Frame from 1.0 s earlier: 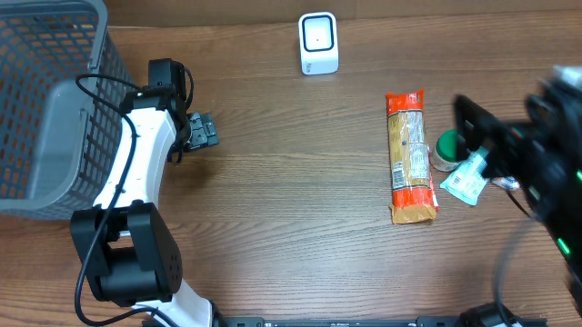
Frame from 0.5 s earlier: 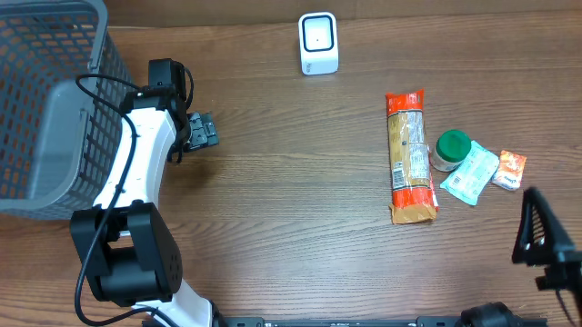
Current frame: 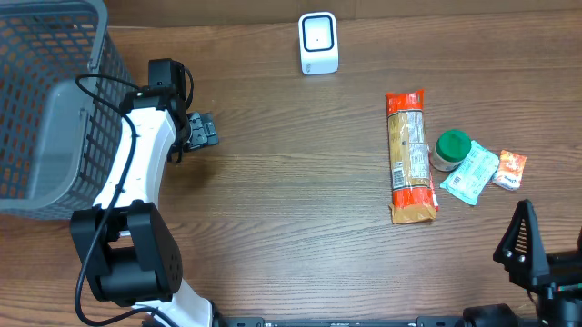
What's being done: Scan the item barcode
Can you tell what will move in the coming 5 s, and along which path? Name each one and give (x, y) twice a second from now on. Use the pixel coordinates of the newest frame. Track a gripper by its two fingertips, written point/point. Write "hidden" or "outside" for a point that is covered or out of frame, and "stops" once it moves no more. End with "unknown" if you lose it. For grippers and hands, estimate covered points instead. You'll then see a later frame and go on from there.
robot's left gripper: (163, 151)/(205, 140) (163, 152)/(205, 140) (163, 152)/(205, 140) (163, 152)/(205, 140) (163, 151)/(205, 140) (163, 152)/(205, 140) (163, 152)/(205, 140) (133, 130)/(182, 112) (77, 159)/(140, 132) (98, 214)/(158, 189) (102, 195)/(158, 175)
robot's right gripper: (528, 199)/outside (470, 186)/(534, 170) (430, 189)/(479, 176) (428, 191)/(475, 180) stops

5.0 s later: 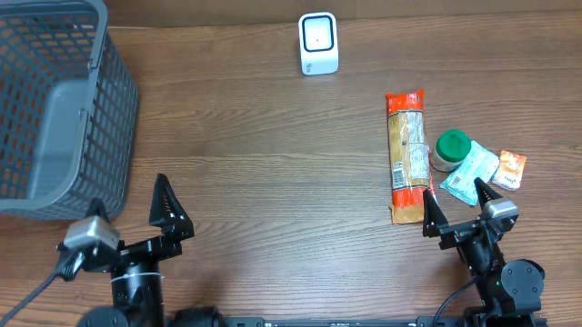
robot's left gripper: (102, 195)/(158, 175) (115, 187)/(175, 186) (147, 180)/(197, 177) (164, 185)/(209, 179) (174, 195)/(219, 189) stops

